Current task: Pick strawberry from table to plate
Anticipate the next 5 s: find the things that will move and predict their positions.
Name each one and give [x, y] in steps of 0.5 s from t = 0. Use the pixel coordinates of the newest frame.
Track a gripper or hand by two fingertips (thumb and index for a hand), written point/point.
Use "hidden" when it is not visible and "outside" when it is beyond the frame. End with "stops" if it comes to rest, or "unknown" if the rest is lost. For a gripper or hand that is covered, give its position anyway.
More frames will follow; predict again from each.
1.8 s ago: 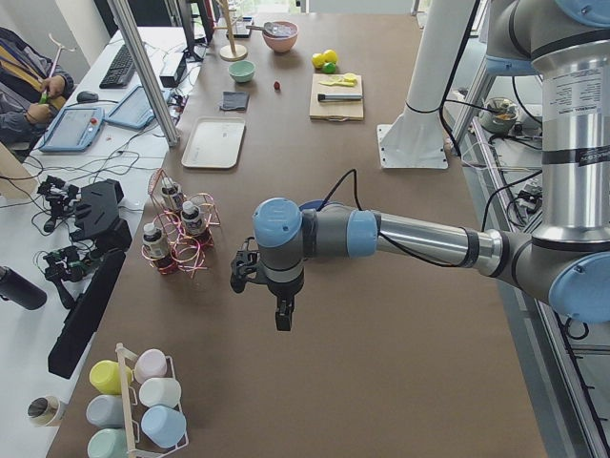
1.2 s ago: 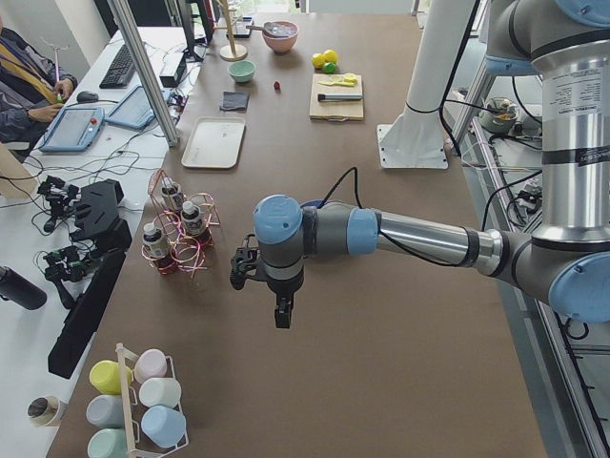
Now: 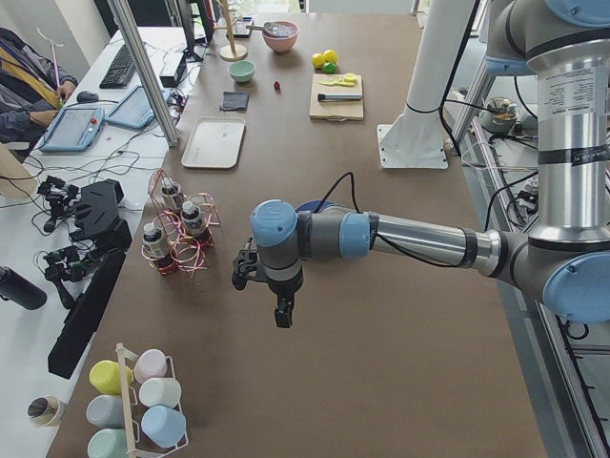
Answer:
blue plate: [321, 226] [321, 226] [321, 226] [321, 226] [321, 226] [321, 226] [321, 226] [321, 226] [318, 216] [315, 206] [311, 190]
robot's left gripper: [288, 324]/[293, 290] [287, 335]/[292, 301] [291, 330]/[295, 296] [293, 329]/[296, 295] [290, 322]/[294, 288] [291, 278]/[294, 250] [303, 255]/[305, 231] [309, 262]/[310, 239] [313, 257]/[314, 247] [316, 244]/[316, 241] [304, 205]/[305, 203]

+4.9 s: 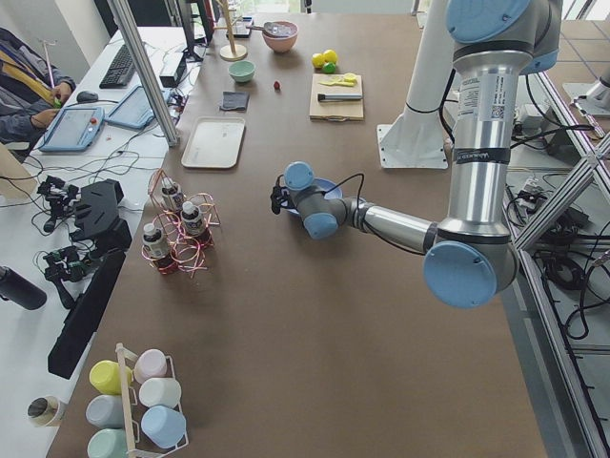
blue plate: [313, 198] [306, 168] [300, 140] stops
red strawberry: [276, 86] [276, 86] [276, 86] [276, 86] [276, 86] [276, 86] [276, 86] [279, 93] [284, 107] [291, 128] [297, 144]
human hand on the left: [52, 110]/[59, 114] [52, 110]/[59, 114] [52, 110]/[59, 114] [52, 110]/[59, 114] [52, 110]/[59, 114] [52, 110]/[59, 114] [52, 110]/[59, 114] [38, 88]/[41, 88] [10, 46]/[5, 39] [7, 41]/[1, 34] [6, 41]/[1, 34]
robot's left gripper: [309, 220]/[309, 218] [300, 175]/[300, 173] [300, 159]/[299, 157] [302, 154]/[302, 153] [301, 158]/[301, 157] [301, 159]/[301, 158] [301, 161]/[300, 155] [298, 166]/[295, 147] [279, 185]/[276, 164] [260, 211]/[260, 188] [255, 222]/[255, 198]
robot's right gripper: [310, 17]/[308, 11] [300, 30]/[299, 24] [286, 59]/[286, 52] [276, 78]/[276, 70] [276, 86]/[276, 77] [277, 91]/[276, 82] [277, 92]/[276, 85] [274, 90]/[274, 86] [283, 109]/[283, 106] [292, 138]/[293, 134] [295, 148]/[296, 144]

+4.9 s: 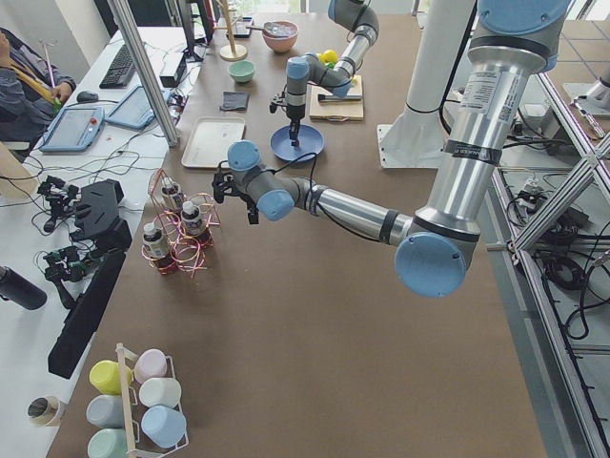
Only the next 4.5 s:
human hand on the left: [6, 41]/[1, 33] [5, 42]/[1, 34] [5, 42]/[1, 34] [6, 41]/[1, 33] [7, 40]/[2, 32] [11, 38]/[4, 30] [22, 50]/[18, 43] [42, 91]/[48, 93] [41, 99]/[49, 104] [33, 94]/[40, 99]
human hand on the right: [53, 90]/[54, 96] [53, 90]/[54, 96] [53, 90]/[54, 96] [53, 90]/[54, 96] [53, 90]/[54, 96] [53, 90]/[54, 96] [51, 88]/[51, 95] [42, 83]/[39, 90] [69, 76]/[72, 78] [106, 69]/[118, 64]
robot's left gripper: [255, 221]/[255, 197] [256, 224]/[255, 200] [253, 227]/[253, 202] [233, 245]/[240, 219] [227, 263]/[237, 234] [234, 287]/[243, 255] [261, 321]/[268, 287] [263, 328]/[269, 294] [263, 316]/[268, 281] [263, 315]/[268, 281]
robot's right gripper: [293, 147]/[294, 143] [295, 149]/[296, 145] [286, 127]/[290, 116] [278, 80]/[279, 71] [276, 40]/[274, 32] [284, 14]/[281, 7] [292, 7]/outside [295, 5]/outside stops

